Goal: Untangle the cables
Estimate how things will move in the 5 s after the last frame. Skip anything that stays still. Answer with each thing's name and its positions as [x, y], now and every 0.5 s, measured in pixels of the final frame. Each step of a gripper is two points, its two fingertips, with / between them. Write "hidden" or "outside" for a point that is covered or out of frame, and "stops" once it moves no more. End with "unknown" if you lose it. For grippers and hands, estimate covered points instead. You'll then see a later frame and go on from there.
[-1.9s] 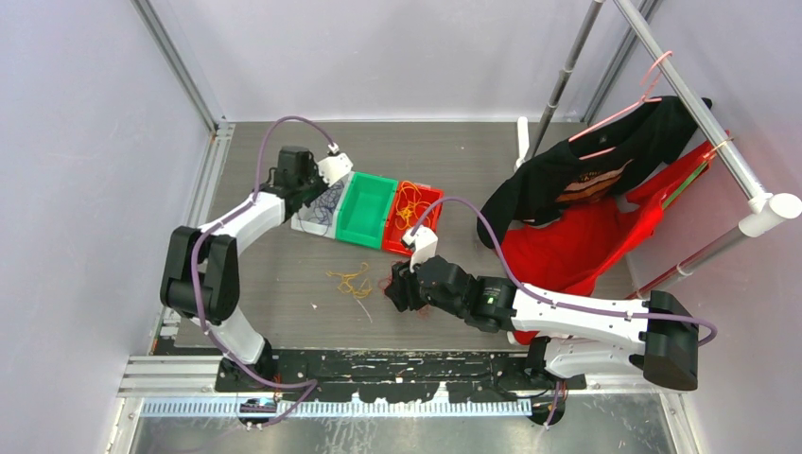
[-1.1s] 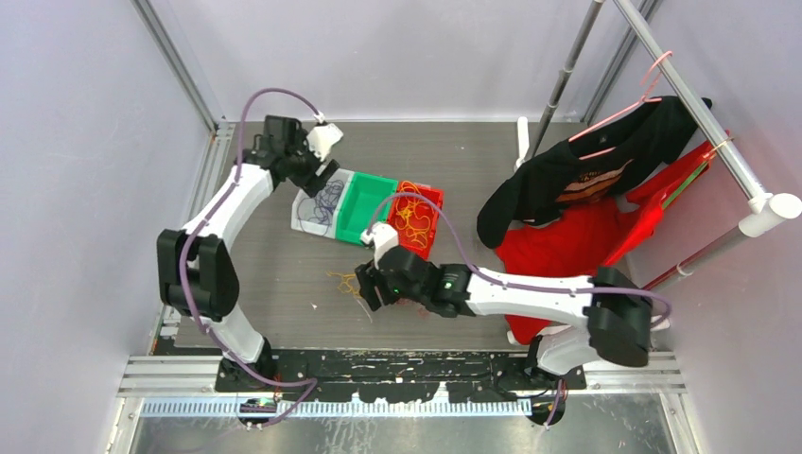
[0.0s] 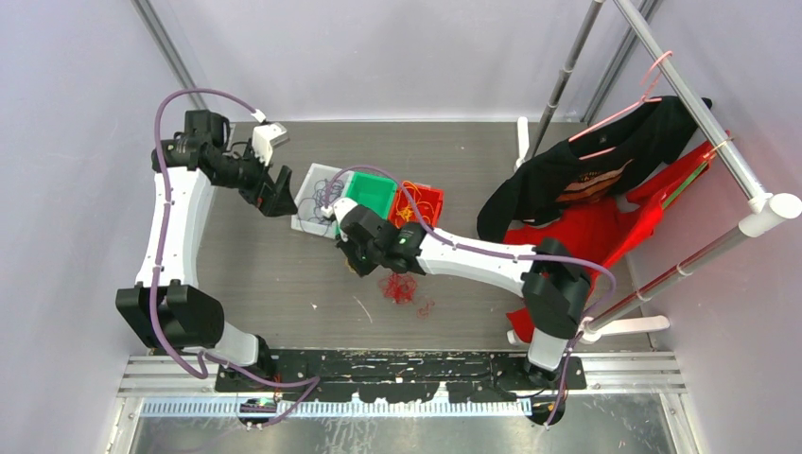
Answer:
yellow cable: [351, 262] [373, 200] [398, 203] [411, 223] hidden [411, 223] stops
long red cable: [399, 285] [399, 285] [399, 285] [399, 285] [399, 285] [399, 285] [361, 280] [348, 276] [340, 275] [336, 273] [331, 270]
short red cable: [399, 285] [399, 285] [399, 285] [399, 285] [399, 285] [399, 285] [361, 282] [348, 278] [340, 278] [336, 276] [332, 273]
small red cable: [425, 307] [425, 307] [425, 307] [425, 307] [425, 307] [425, 307] [359, 309] [352, 305] [344, 305] [341, 302] [338, 296]
robot's left gripper: [276, 189]/[298, 209] [286, 200]/[302, 218] [287, 201]/[304, 222] [286, 202]/[304, 224] [286, 203]/[304, 224] [286, 207]/[303, 229] [299, 226]/[308, 244] [323, 258]/[325, 272] [328, 248]/[331, 255] [329, 250]/[329, 251] [329, 248]/[329, 248]
robot's right gripper: [352, 264]/[352, 264] [370, 204]/[370, 204] [405, 182]/[406, 182] [401, 194]/[418, 191] [381, 248]/[400, 235] [392, 280]/[393, 279] [355, 262]/[355, 262] [343, 257]/[343, 257] [335, 255]/[335, 255] [334, 254]/[339, 251] [328, 259]/[343, 252]

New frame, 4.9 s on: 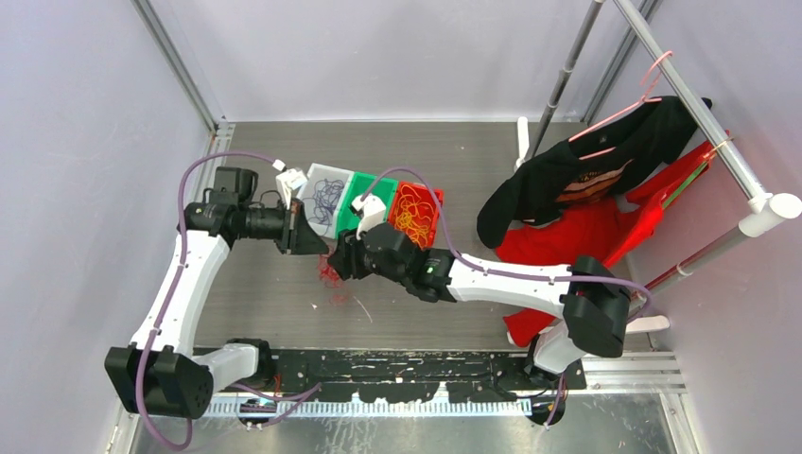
long red cable: [331, 271] [328, 265] [316, 260] [323, 256] [338, 228] [318, 211] [304, 201] [291, 189] [289, 198] [298, 229] [313, 240]
short red cable: [332, 273] [330, 267] [320, 266] [341, 278] [369, 288] [384, 315] [395, 326] [390, 331] [393, 332] [390, 326] [372, 312]
small red cable: [338, 297] [338, 289] [343, 286] [365, 302] [378, 314] [392, 329] [399, 332] [390, 338] [397, 335] [406, 328] [393, 321]
robot's left gripper: [329, 248]/[329, 248] [330, 245]/[330, 246] [330, 234]/[331, 235] [326, 217]/[326, 218] [304, 166]/[304, 167] [237, 101]/[239, 101] [200, 71]/[202, 72] [138, 5]/[140, 6] outside [255, 112]/[257, 114] [270, 135]/[271, 137]
robot's right gripper: [329, 260]/[344, 253] [322, 250]/[340, 241] [303, 257]/[321, 247] [330, 280]/[343, 273] [355, 287]/[367, 281] [364, 294]/[376, 288] [374, 298]/[378, 297] [384, 303]/[385, 303] [386, 303]/[389, 302] [348, 280]/[370, 266] [332, 258]/[353, 240]

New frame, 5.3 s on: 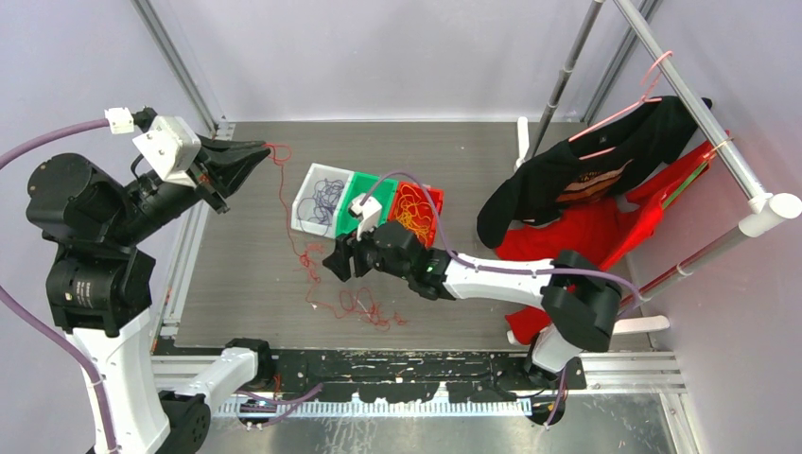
long red cable: [308, 248] [311, 246] [311, 247] [317, 244] [328, 234] [338, 239] [342, 266] [344, 280] [343, 282] [340, 283] [338, 277]
small red cable: [393, 321] [393, 321] [393, 321] [392, 322] [382, 328] stops
robot's left gripper: [269, 140]/[271, 141] [269, 142]/[270, 143] [269, 144]/[270, 145] [268, 150]/[270, 151] [231, 128]/[233, 129] [274, 202]/[275, 203] [294, 239]/[310, 268] [313, 255]/[319, 275] [316, 249]/[321, 263] [321, 261]/[324, 272] [307, 249]/[308, 250]
robot's right gripper: [324, 261]/[342, 248] [309, 259]/[324, 250] [317, 252]/[320, 250] [328, 246]/[329, 245] [378, 243]/[378, 243] [361, 238]/[362, 238] [345, 244]/[345, 243] [340, 259]/[341, 259] [333, 267]/[333, 267] [329, 271]/[329, 270] [338, 262]/[339, 262]

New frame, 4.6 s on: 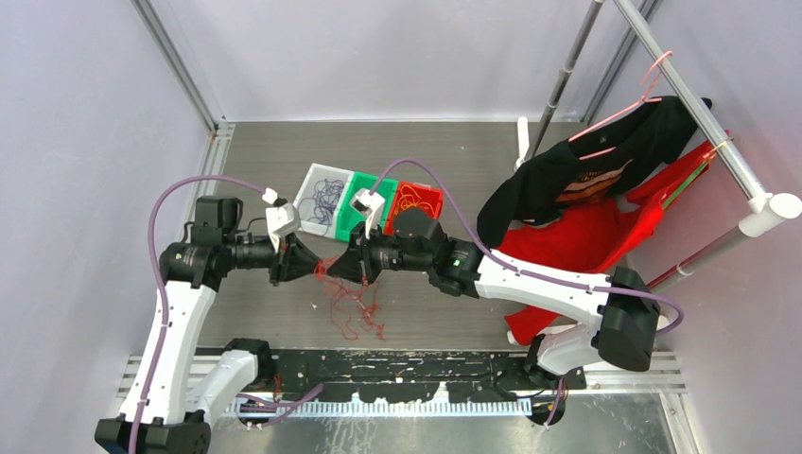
long red cable: [340, 283] [337, 275] [309, 240] [292, 214] [257, 181] [204, 142] [286, 149] [312, 168] [356, 172] [360, 183] [365, 197]
short red cable: [367, 311] [366, 309] [365, 283] [372, 297] [371, 297] [363, 281] stops
small red cable: [377, 330] [377, 330] [368, 324] [378, 332] [385, 328] [389, 312] [389, 303] [388, 299] [390, 296] stops
robot's left gripper: [323, 262]/[324, 266] [299, 242]/[300, 243] [258, 190]/[259, 191] [230, 130]/[232, 131] [172, 48]/[175, 49] outside [223, 49]/[225, 50] [291, 82]/[293, 82] [318, 85]/[319, 85] [344, 114]/[345, 115] [360, 138]/[360, 139]
robot's right gripper: [328, 271]/[329, 270] [345, 259]/[345, 259] [379, 265]/[380, 265] [394, 295]/[394, 295] [400, 304]/[400, 304] [404, 307]/[404, 306] [399, 301]/[400, 300] [400, 297]/[400, 297] [400, 294]/[401, 294] stops

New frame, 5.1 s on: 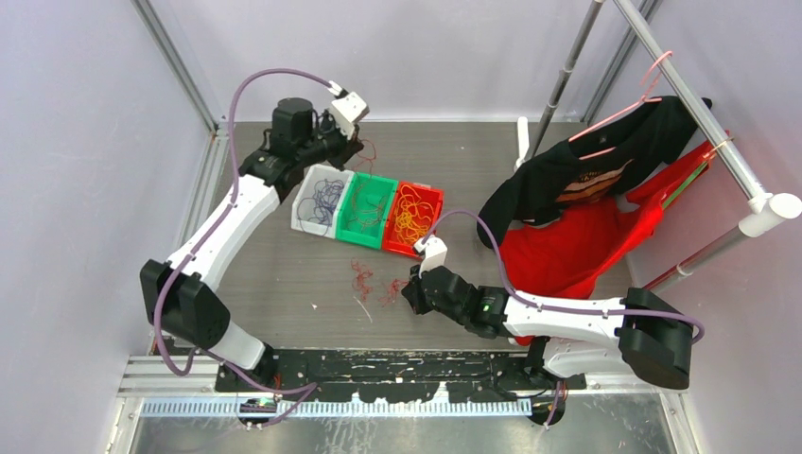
short red cable: [362, 280] [362, 280] [362, 280] [362, 280] [362, 280] [362, 280] [362, 281] [361, 289] [352, 297] [349, 299] [346, 301]
robot's left gripper: [363, 144]/[364, 145] [373, 181]/[374, 182] [369, 205]/[370, 206] [364, 198]/[373, 213] [355, 190]/[370, 222] [344, 262]/[350, 286] [361, 264]/[363, 281] [366, 274]/[366, 275] [351, 280]/[351, 281] [343, 285]/[344, 286] [344, 282]/[345, 283]
robot's right gripper: [404, 291]/[404, 290] [404, 290]/[405, 290] [405, 291]/[405, 291] [407, 290]/[407, 290] [406, 281]/[407, 281] [409, 295]/[417, 292] [413, 296]/[431, 290] [409, 286]/[420, 282] [398, 279]/[425, 270] [399, 274]/[434, 265] [388, 282]/[415, 272]

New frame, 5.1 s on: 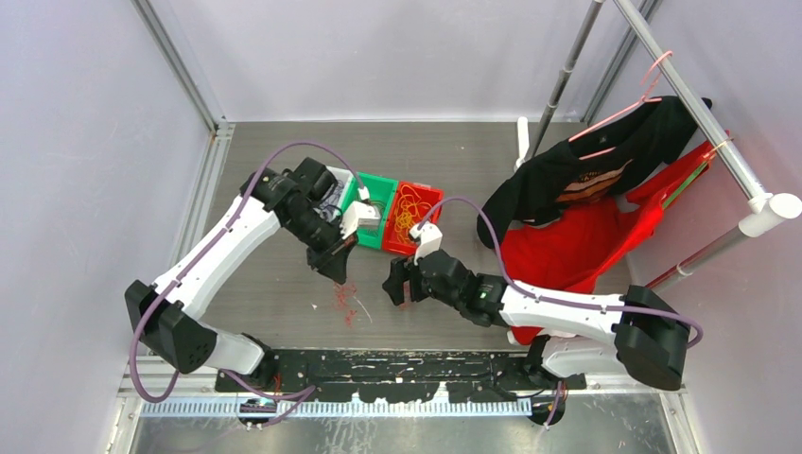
short red cable: [345, 301] [351, 293] [355, 294] [356, 293] [353, 287] [351, 281] [362, 266] [363, 252] [357, 251] [359, 251] [367, 245]
robot's left gripper: [345, 280]/[345, 281] [349, 273]/[350, 274] [351, 273]/[352, 274] [355, 275]/[355, 276] [355, 277]/[355, 278] [358, 274]/[358, 275] [362, 254]/[362, 255] [356, 228]/[356, 228] [354, 232]/[354, 233] [352, 234]/[352, 235] [349, 218]/[349, 219]
robot's right gripper: [384, 285]/[410, 274] [352, 281]/[373, 265] [348, 268]/[365, 257] [360, 274]/[377, 264] [349, 270]/[368, 258] [342, 262]/[356, 255] [343, 269]/[357, 262] [365, 283]/[376, 279] [362, 261]/[387, 245] [358, 257]/[367, 249] [381, 270]/[383, 269]

